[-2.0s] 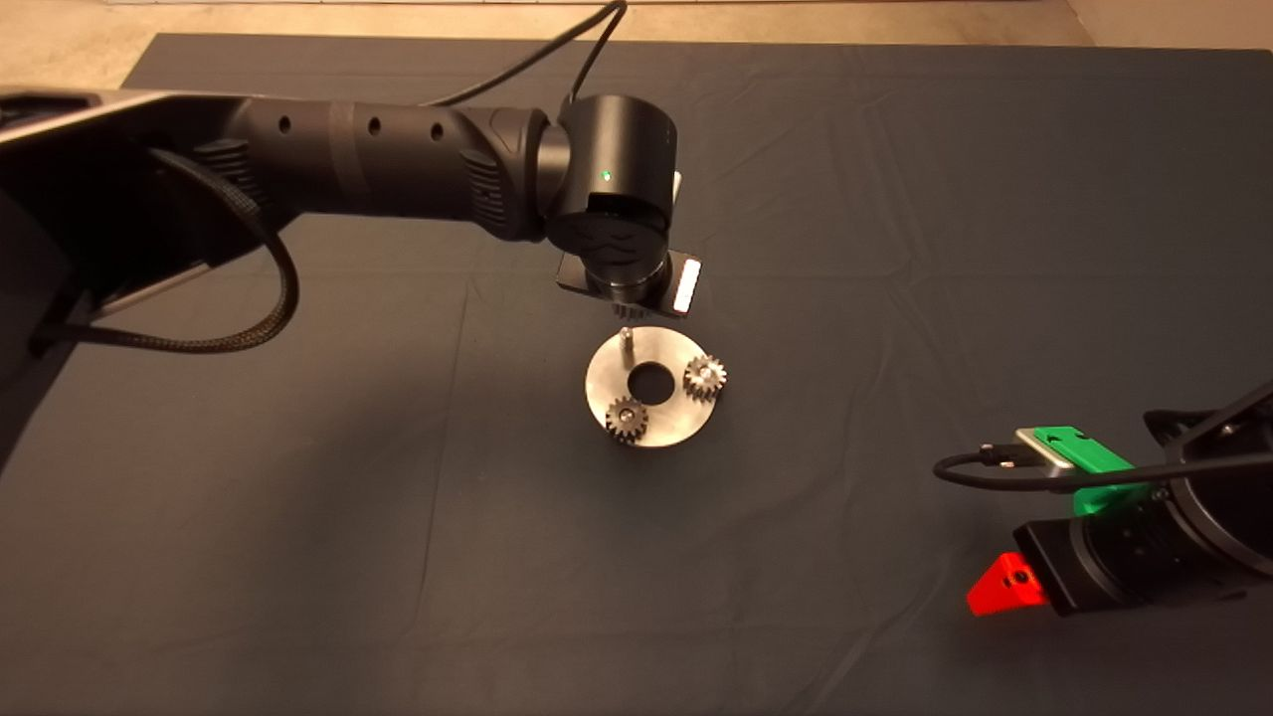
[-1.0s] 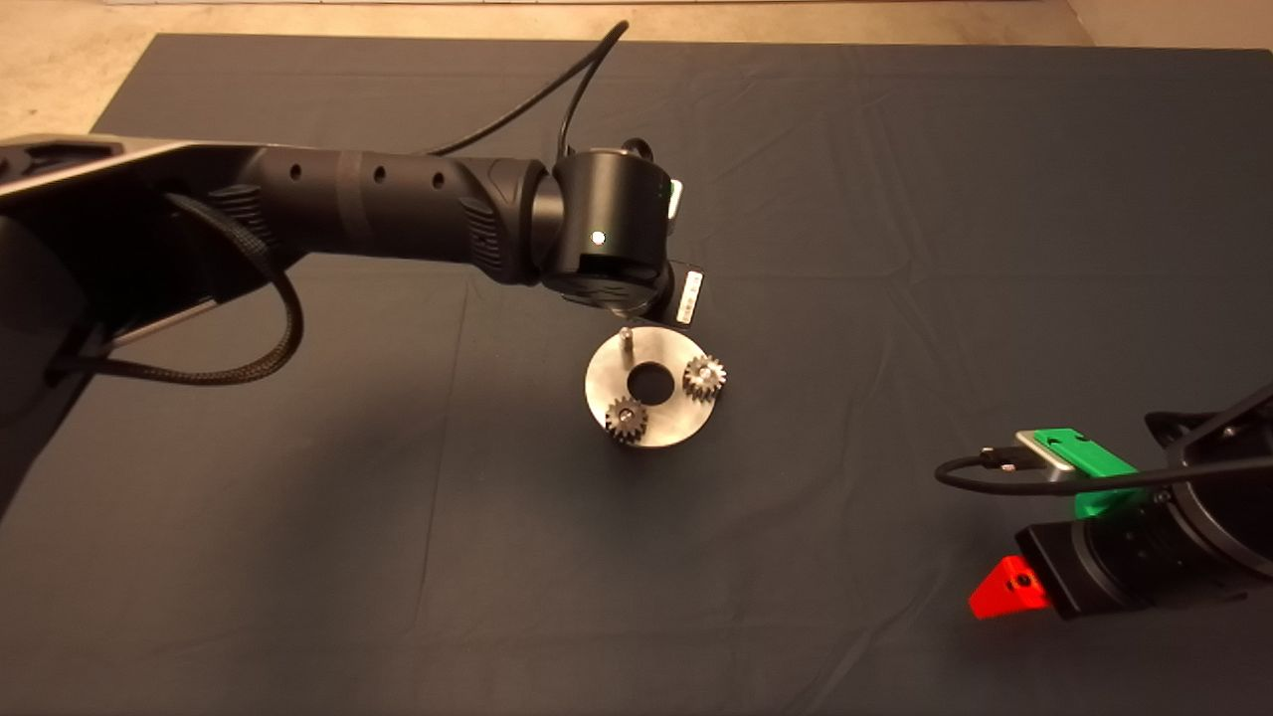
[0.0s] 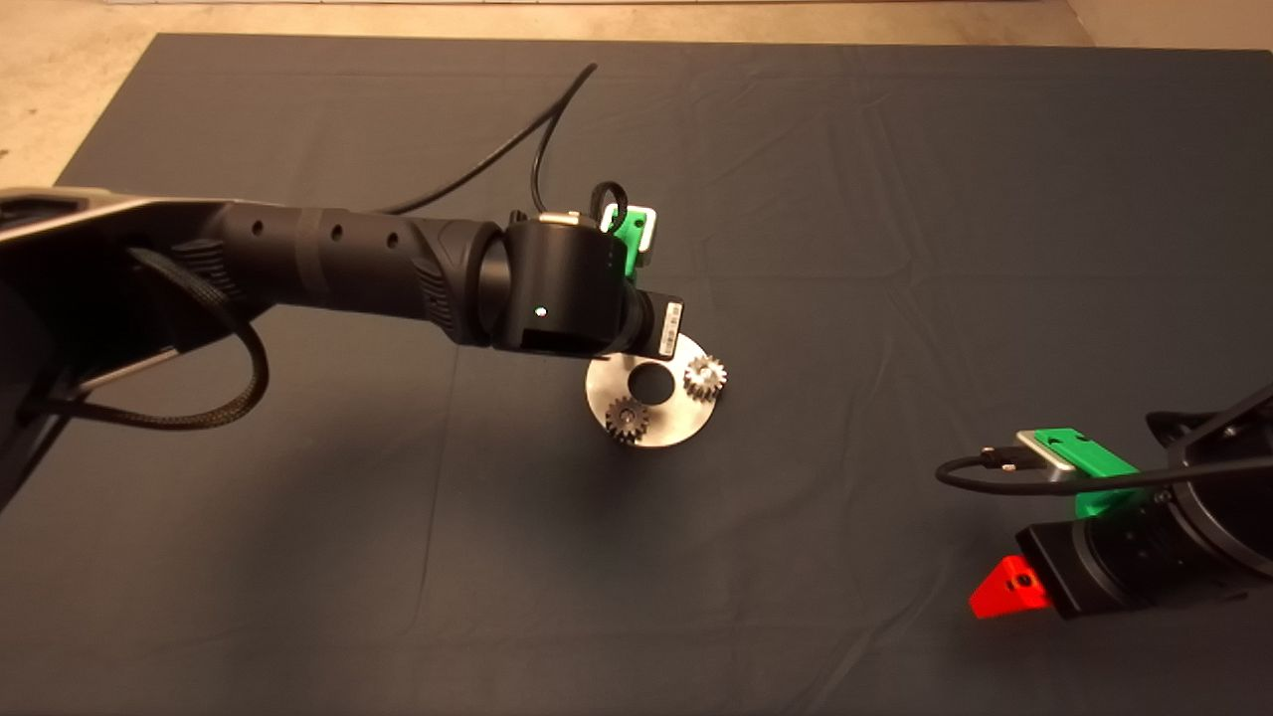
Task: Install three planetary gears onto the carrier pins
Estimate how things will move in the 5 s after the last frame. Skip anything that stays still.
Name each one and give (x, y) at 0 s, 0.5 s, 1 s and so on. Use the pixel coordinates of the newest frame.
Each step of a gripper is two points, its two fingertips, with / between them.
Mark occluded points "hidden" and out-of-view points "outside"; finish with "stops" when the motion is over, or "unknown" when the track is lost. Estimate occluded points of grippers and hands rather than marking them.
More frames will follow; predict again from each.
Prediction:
robot's left gripper: (618, 324)/(647, 328) (620, 330)/(649, 334) (619, 323)/(647, 328) (615, 330)/(642, 336) (615, 326)/(642, 332) (618, 326)/(644, 333) (619, 328)/(646, 334) (617, 325)/(653, 334) (610, 279)/(655, 290) (514, 306)/(568, 315) (396, 420)/(460, 425)
robot's right gripper: (987, 613)/(1089, 605) (987, 613)/(1089, 605) (985, 609)/(1088, 602) (985, 607)/(1086, 599) (984, 604)/(1085, 597) (983, 605)/(1085, 598) (983, 606)/(1085, 599) (983, 607)/(1085, 599) (983, 609)/(1085, 601) (983, 609)/(1085, 602) (965, 616)/(1062, 602)

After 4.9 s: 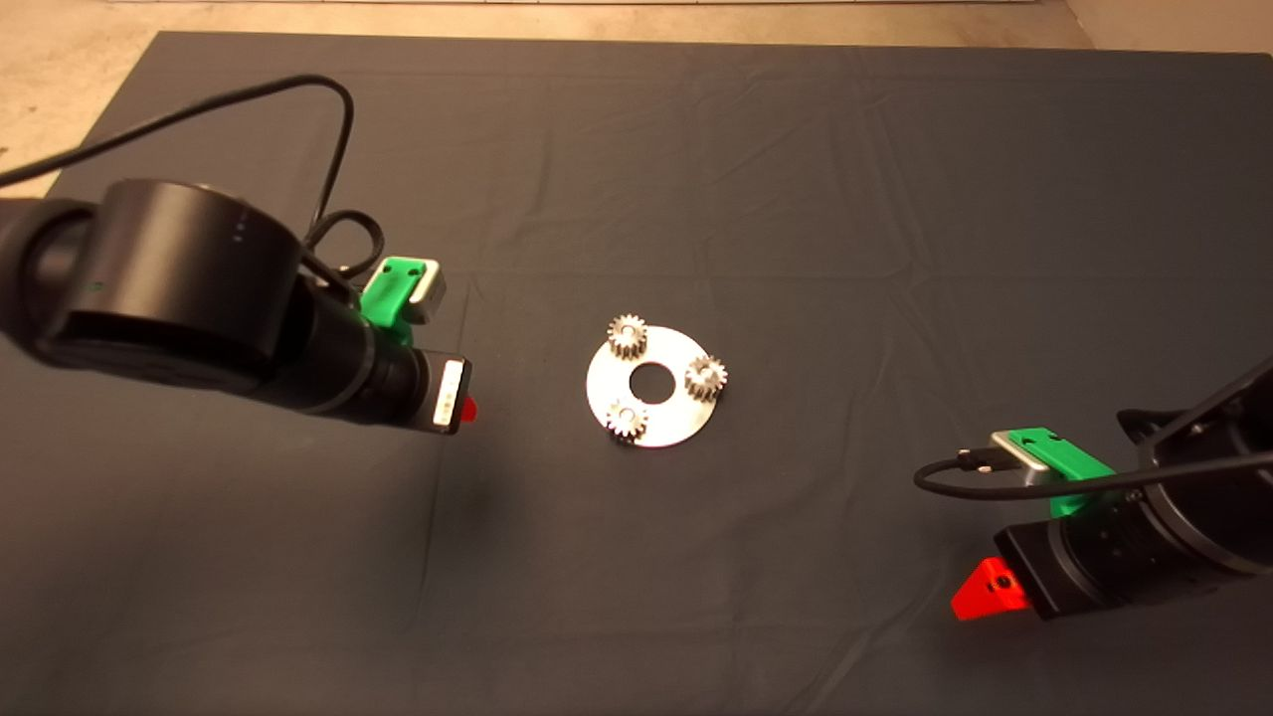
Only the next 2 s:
robot's left gripper: (403, 409)/(465, 414) (361, 510)/(433, 510) (445, 538)/(521, 540) (478, 565)/(566, 568) (454, 606)/(558, 605)
robot's right gripper: (968, 615)/(1067, 602) (877, 655)/(967, 617) (779, 643)/(876, 606) (733, 613)/(841, 574) (721, 615)/(834, 570)

